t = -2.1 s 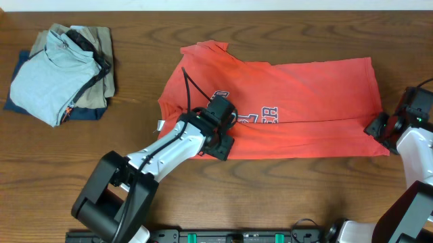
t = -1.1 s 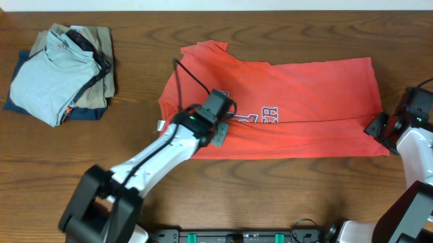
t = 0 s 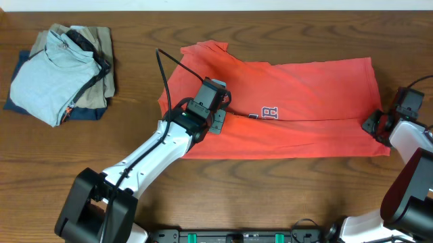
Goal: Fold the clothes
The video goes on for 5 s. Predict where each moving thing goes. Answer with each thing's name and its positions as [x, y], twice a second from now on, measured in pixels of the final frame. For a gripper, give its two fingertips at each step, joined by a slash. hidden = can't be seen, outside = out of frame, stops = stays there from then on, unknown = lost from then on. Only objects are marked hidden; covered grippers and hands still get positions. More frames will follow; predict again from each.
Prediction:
robot's left gripper: [211, 111]/[211, 112] [211, 111]/[211, 112] [211, 111]/[211, 112] [213, 107]/[214, 108] [190, 95]/[205, 98] [192, 107]/[206, 110] stops
robot's right gripper: [372, 125]/[383, 133] [370, 127]/[381, 135] [375, 129]/[377, 130] [383, 118]/[383, 118] [373, 118]/[381, 125] [380, 126]/[390, 134] [377, 124]/[384, 130] stops

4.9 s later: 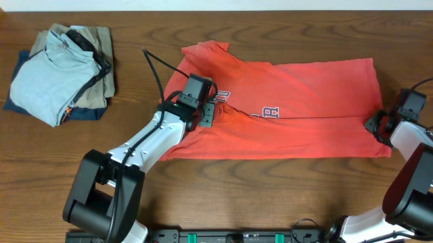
red t-shirt: [271, 108] [271, 108] [271, 108] [271, 109] [270, 111] [270, 117] [269, 123] [269, 128] stops
robot's left gripper: [195, 109]/[209, 112] [195, 109]/[209, 112] [195, 109]/[209, 112] [192, 108]/[207, 111] [176, 117]/[191, 118] [171, 135]/[185, 134] [166, 158]/[180, 154] [161, 147]/[182, 142] [169, 81]/[193, 78] [170, 64]/[191, 61] [179, 68]/[185, 67]
robot's right gripper: [377, 125]/[384, 131] [379, 128]/[381, 129] [380, 113]/[380, 113] [376, 116]/[383, 123] [370, 132]/[381, 140] [367, 137]/[382, 147] [374, 146]/[390, 158] [371, 142]/[388, 157] [366, 119]/[386, 133] [362, 119]/[382, 132] [362, 119]/[382, 133]

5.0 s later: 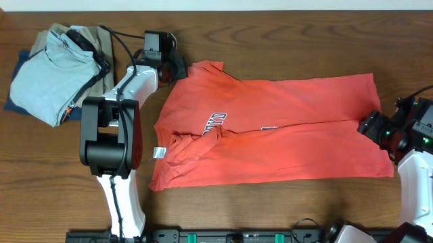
robot's left gripper: [179, 68]/[185, 67] [185, 68]/[185, 68] [190, 66]/[190, 66] [172, 66]/[190, 64] [180, 66]/[185, 65] [186, 60]/[187, 60] [184, 60]/[185, 59] [184, 64]/[185, 64] [184, 64]/[184, 64] [184, 64]/[184, 64] [182, 73]/[183, 73]
robot's right gripper: [362, 119]/[382, 133] [364, 117]/[383, 130] [363, 115]/[383, 128] [356, 114]/[376, 126] [356, 112]/[376, 123] [361, 104]/[381, 114] [370, 82]/[392, 92] [359, 75]/[381, 83] [358, 77]/[378, 84] [368, 82]/[368, 82] [374, 91]/[375, 91]

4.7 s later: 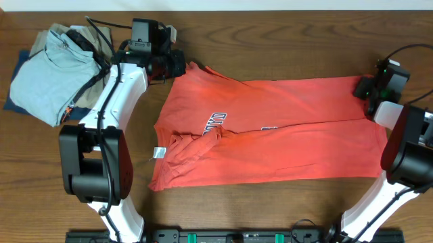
red t-shirt: [269, 130] [270, 137] [270, 145] [271, 151] stops
robot's left gripper: [184, 65]/[184, 65] [178, 77]/[179, 77] [172, 114]/[173, 113] [175, 142]/[176, 142] [185, 156]/[186, 156] [173, 156]/[174, 156] [161, 157]/[162, 157] [162, 155]/[163, 155] [160, 162]/[161, 161] [162, 160]/[163, 160] [172, 166]/[173, 166]
robot's right gripper: [369, 83]/[369, 83] [382, 96]/[383, 96] [382, 122]/[383, 122] [385, 132]/[387, 133] [388, 138]/[393, 140] [388, 136]/[400, 144] [379, 139]/[391, 146] [380, 142]/[380, 142] [397, 153]/[397, 154] [383, 146]/[393, 153] [373, 145]/[383, 152]

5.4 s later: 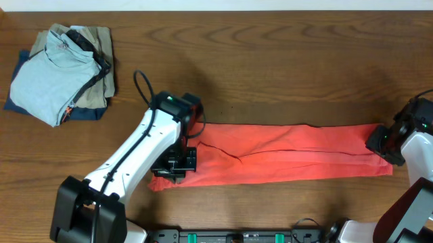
robot's left gripper: [177, 182]/[178, 182] [183, 184]/[184, 184] [191, 193]/[192, 193] [184, 154]/[185, 154] [173, 130]/[174, 130] [159, 149]/[173, 147] [149, 148]/[172, 142] [156, 138]/[178, 129] [175, 143]/[191, 138] [181, 158]/[197, 155] [183, 155]/[199, 153]
robot's right gripper: [373, 145]/[383, 152] [373, 145]/[383, 152] [372, 146]/[382, 153] [372, 146]/[382, 153] [372, 146]/[382, 153] [372, 145]/[383, 153] [368, 137]/[386, 145] [368, 141]/[388, 145] [375, 143]/[382, 146] [368, 154]/[371, 156] [365, 153]/[367, 155]

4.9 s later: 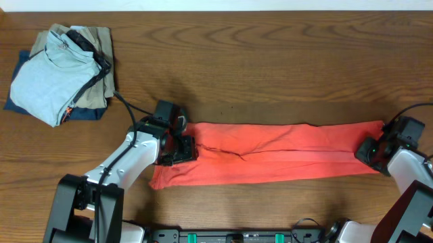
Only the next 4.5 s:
red t-shirt: [269, 153] [275, 134] [265, 130] [261, 130] [261, 130] [260, 128] [262, 129] [250, 127] [237, 126] [232, 126]
robot's left gripper: [181, 159]/[197, 156] [190, 130]/[205, 128] [180, 124]/[194, 119] [155, 115]/[174, 107] [151, 121]/[170, 113] [151, 122]/[170, 113] stops
robot's right gripper: [364, 155]/[366, 156] [366, 139]/[372, 143] [363, 128]/[373, 135] [360, 123]/[378, 131] [363, 136]/[385, 143] [364, 136]/[371, 137] [367, 137]/[367, 138] [340, 119]/[341, 119] [290, 119]/[290, 118] [266, 123]/[271, 122]

